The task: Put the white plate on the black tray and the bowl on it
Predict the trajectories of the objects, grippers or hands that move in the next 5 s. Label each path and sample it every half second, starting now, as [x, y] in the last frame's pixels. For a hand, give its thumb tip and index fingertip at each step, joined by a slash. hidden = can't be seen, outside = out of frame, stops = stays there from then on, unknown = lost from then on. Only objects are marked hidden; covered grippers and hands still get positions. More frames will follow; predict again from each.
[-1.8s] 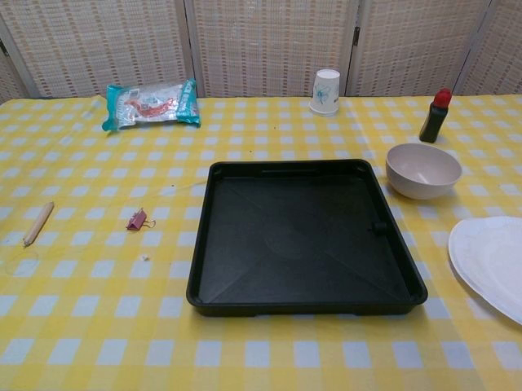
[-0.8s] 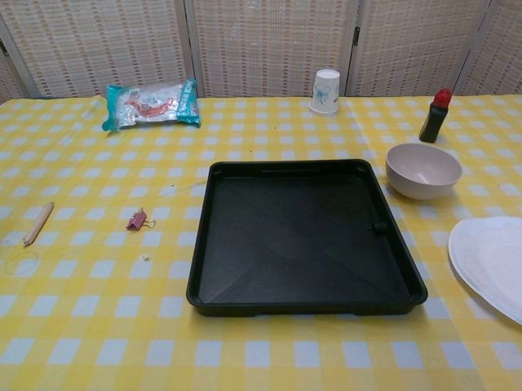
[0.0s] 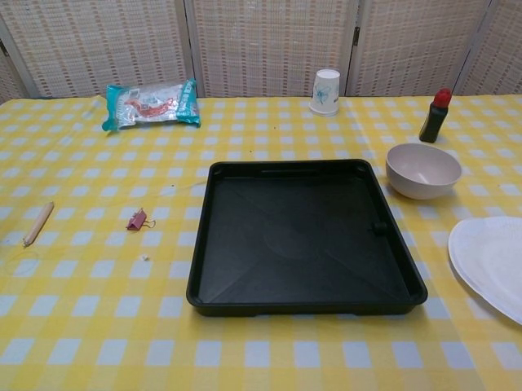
white paper plate: [520, 272] [520, 272] [520, 272] [520, 271] [516, 265] [509, 257] [502, 226] [457, 175] [342, 197] [301, 213] [303, 225]
robot hand: outside outside outside outside outside outside outside outside [380, 190]/[376, 186] [363, 203]/[343, 188] [371, 216]/[329, 159]

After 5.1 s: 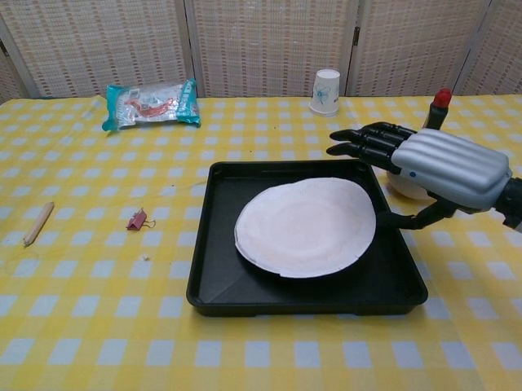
white paper plate: [305, 227] [304, 236] stops
beige bowl: [423, 171] [423, 171] [423, 171] [424, 171] [420, 170] [397, 159] [357, 163] [327, 193] [316, 205] [321, 201] [326, 198]
robot hand: [374, 218]/[327, 152] [418, 204]/[358, 136] [472, 177]/[445, 151] [463, 197]/[446, 176] [432, 197]/[436, 183] [412, 193]/[420, 181] [376, 201]/[388, 190] [347, 230]/[356, 217] [337, 239]/[344, 226] [345, 233]/[321, 198] [351, 231]/[303, 174]

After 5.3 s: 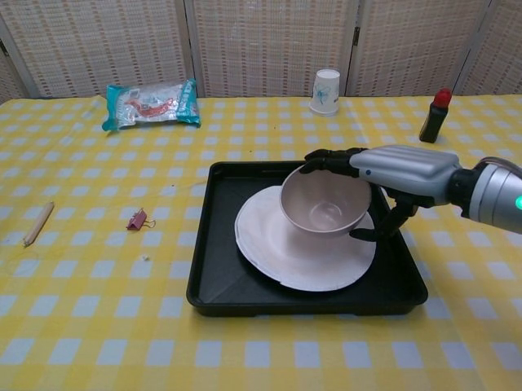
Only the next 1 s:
beige bowl: [325, 200] [314, 210] [318, 209]
robot hand: [350, 233]/[300, 171] [342, 237]/[294, 176] [370, 213]/[322, 147]

